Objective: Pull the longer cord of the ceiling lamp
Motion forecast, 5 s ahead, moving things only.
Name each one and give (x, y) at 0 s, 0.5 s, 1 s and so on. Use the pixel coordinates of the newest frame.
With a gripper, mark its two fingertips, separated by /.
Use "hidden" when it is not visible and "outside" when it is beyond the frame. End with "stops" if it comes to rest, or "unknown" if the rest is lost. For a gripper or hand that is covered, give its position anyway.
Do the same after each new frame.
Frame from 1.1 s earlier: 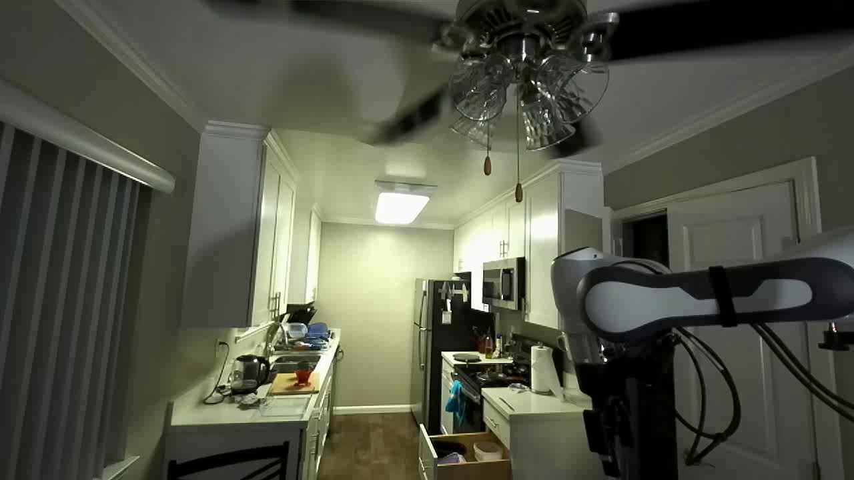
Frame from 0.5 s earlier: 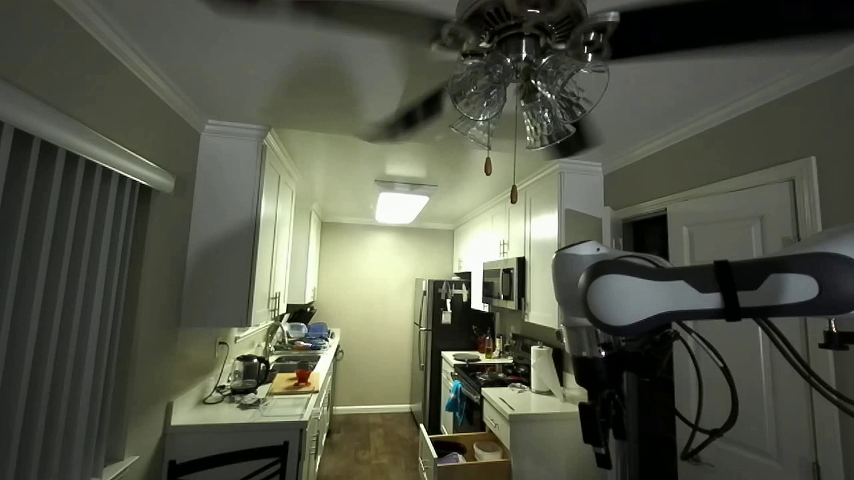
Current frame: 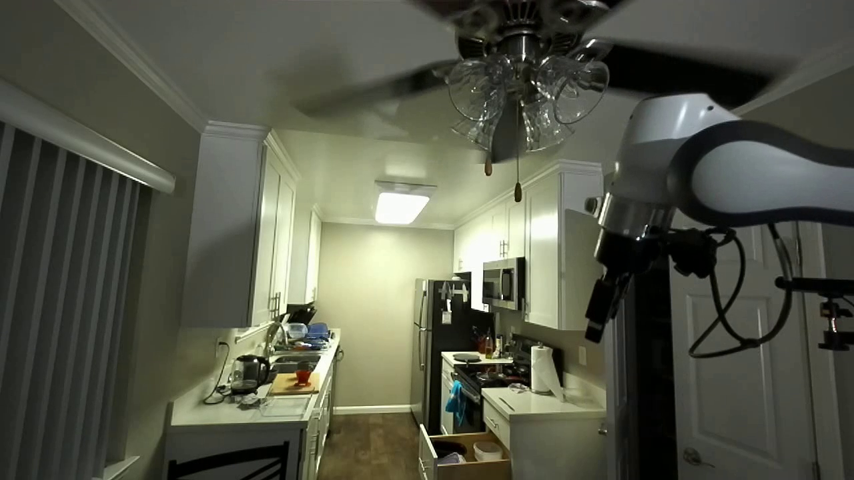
gripper: (609, 318)/(593, 340) (566, 255)/(537, 266) (547, 231)/(514, 238) (545, 211)/(510, 213) (550, 200)/(512, 197) (547, 202)/(510, 198) (545, 200)/(506, 195) (546, 188)/(506, 184) (523, 196)/(493, 194) (511, 189)/(501, 189) (515, 196)/(509, 196)

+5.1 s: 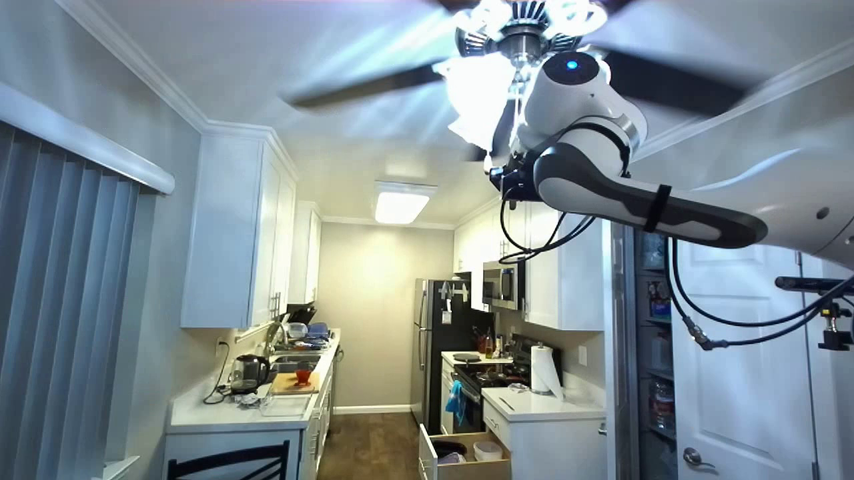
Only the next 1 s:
gripper: (517, 197)/(510, 197) (521, 200)/(510, 199) (532, 212)/(503, 212)

